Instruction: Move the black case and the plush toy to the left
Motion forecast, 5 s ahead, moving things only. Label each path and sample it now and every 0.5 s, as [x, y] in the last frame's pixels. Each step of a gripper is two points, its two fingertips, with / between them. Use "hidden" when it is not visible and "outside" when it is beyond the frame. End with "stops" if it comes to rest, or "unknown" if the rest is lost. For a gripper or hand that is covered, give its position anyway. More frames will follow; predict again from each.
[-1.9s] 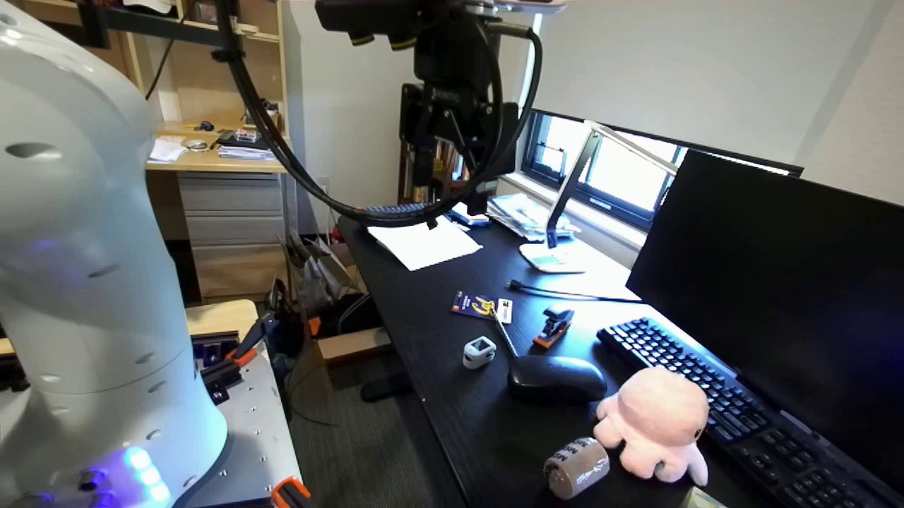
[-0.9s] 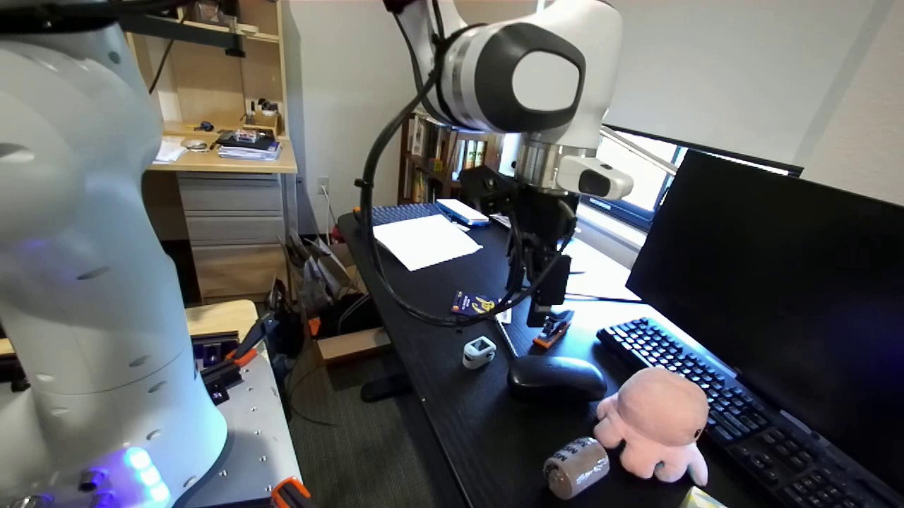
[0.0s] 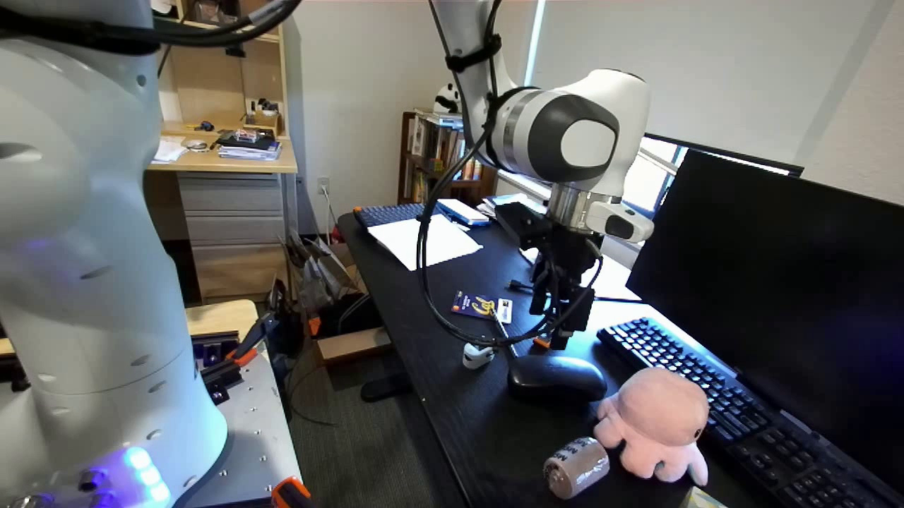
black case: [557, 380] [557, 380] [557, 379] [557, 377] [563, 366] [569, 355] [562, 331] [521, 272] [495, 238] [483, 239] [448, 235]
gripper: [556, 348]/[537, 317] [550, 365]/[540, 335] [559, 383]/[550, 353] [564, 386]/[555, 357] [572, 389]/[561, 363] [575, 391]/[565, 367] [593, 339]/[579, 317] [536, 256]/[519, 240] [518, 248]/[502, 232] [495, 240]/[480, 225] [450, 219]/[442, 208]

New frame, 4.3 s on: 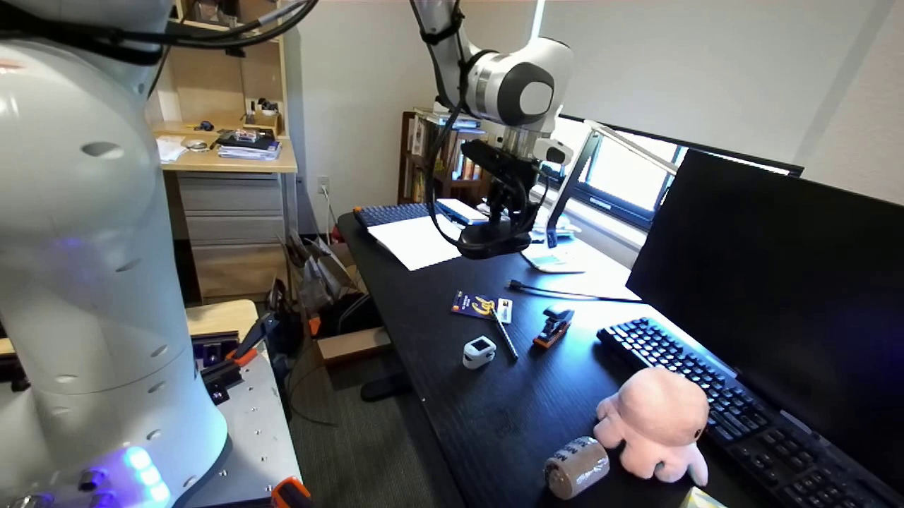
black case: [494, 240] [460, 236] [426, 232] [418, 238] [414, 245] [409, 248] stops
gripper: [511, 247]/[495, 231] [463, 222]/[451, 210] [435, 233]/[429, 222] [428, 249]/[422, 240] [423, 251]/[416, 241] [420, 251]/[413, 242] [418, 249]/[409, 238] [422, 241]/[413, 229] [438, 209]/[426, 197] [454, 216]/[440, 200] [494, 239]/[481, 220]

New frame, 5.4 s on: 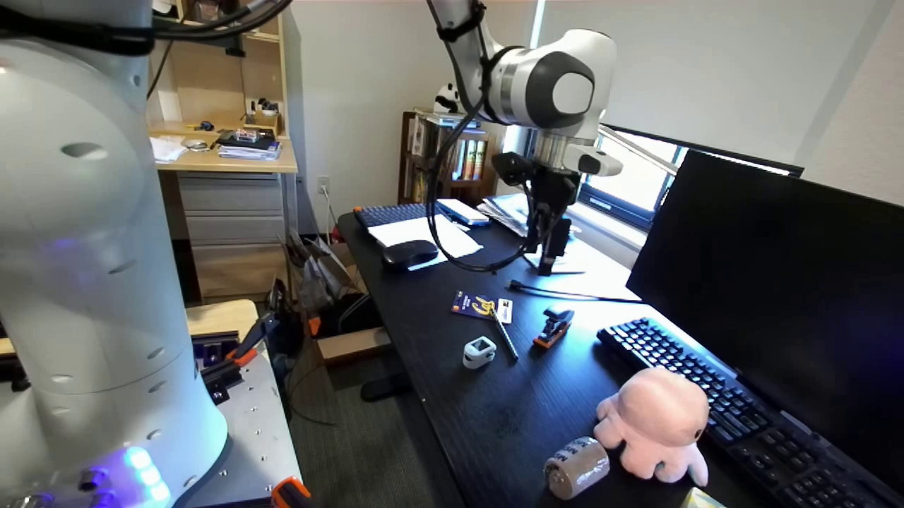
pink octopus plush toy: [653, 423] [653, 423] [653, 423] [653, 423] [653, 423] [653, 423] [655, 426] [662, 435] [657, 433] [646, 420] [624, 369]
gripper: [544, 275]/[532, 256] [594, 320]/[572, 296] [600, 317]/[575, 293] [650, 360]/[625, 331] [672, 402]/[666, 370] [656, 395]/[668, 370] [653, 400]/[650, 368] [667, 416]/[647, 378] [662, 417]/[651, 397] [642, 385]/[641, 383] [615, 341]/[615, 340]

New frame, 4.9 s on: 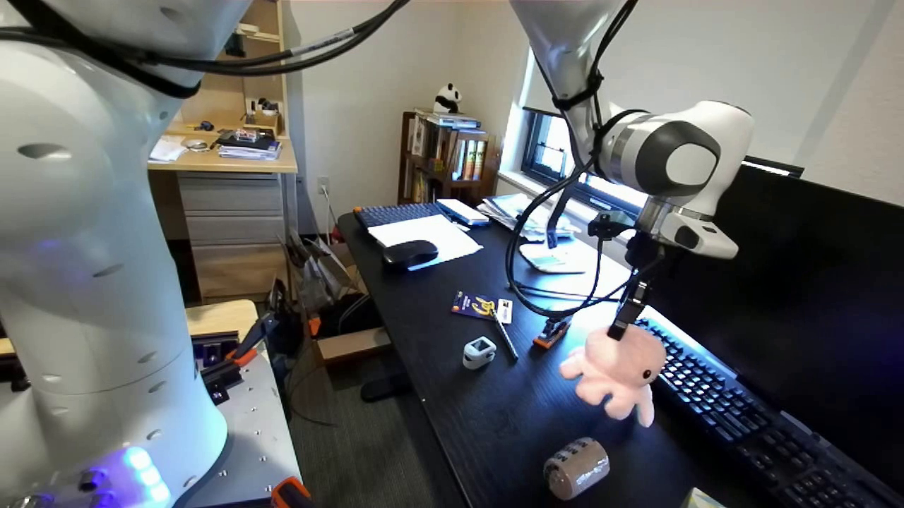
pink octopus plush toy: [616, 370] [646, 367] [649, 311] [629, 300] [565, 273] [535, 238] [501, 236] [467, 231] [498, 239] [466, 249] [452, 249]
gripper: [614, 338]/[615, 337] [636, 342]/[637, 341] [640, 273]/[641, 272] [629, 274]/[630, 273] [547, 237]/[549, 237] [533, 213]/[534, 212] [497, 209]/[498, 209] [467, 206]/[469, 206] [507, 219]/[509, 219] [476, 228]/[478, 228] [464, 226]/[466, 226]

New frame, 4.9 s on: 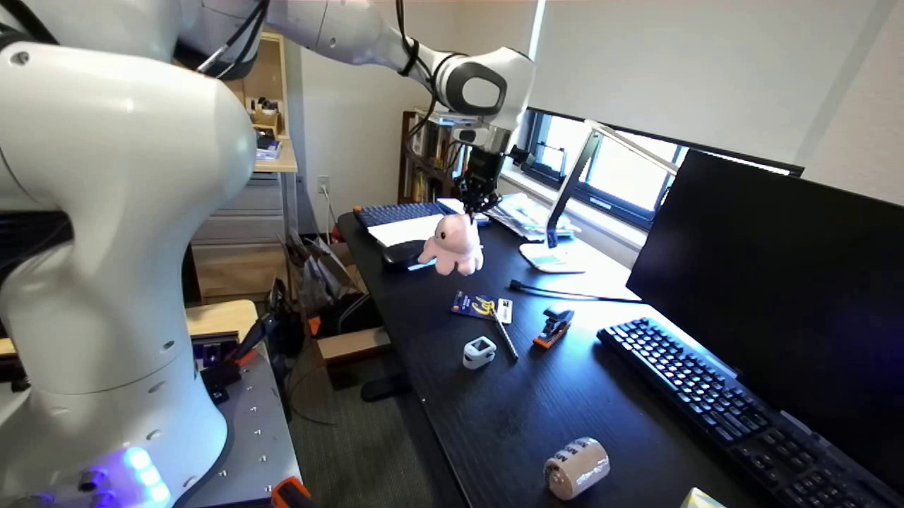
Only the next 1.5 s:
pink octopus plush toy: [453, 246] [442, 267] stops
gripper: [467, 224]/[468, 225] [453, 246]/[454, 247] [455, 246]/[470, 250] [472, 220]/[501, 226]

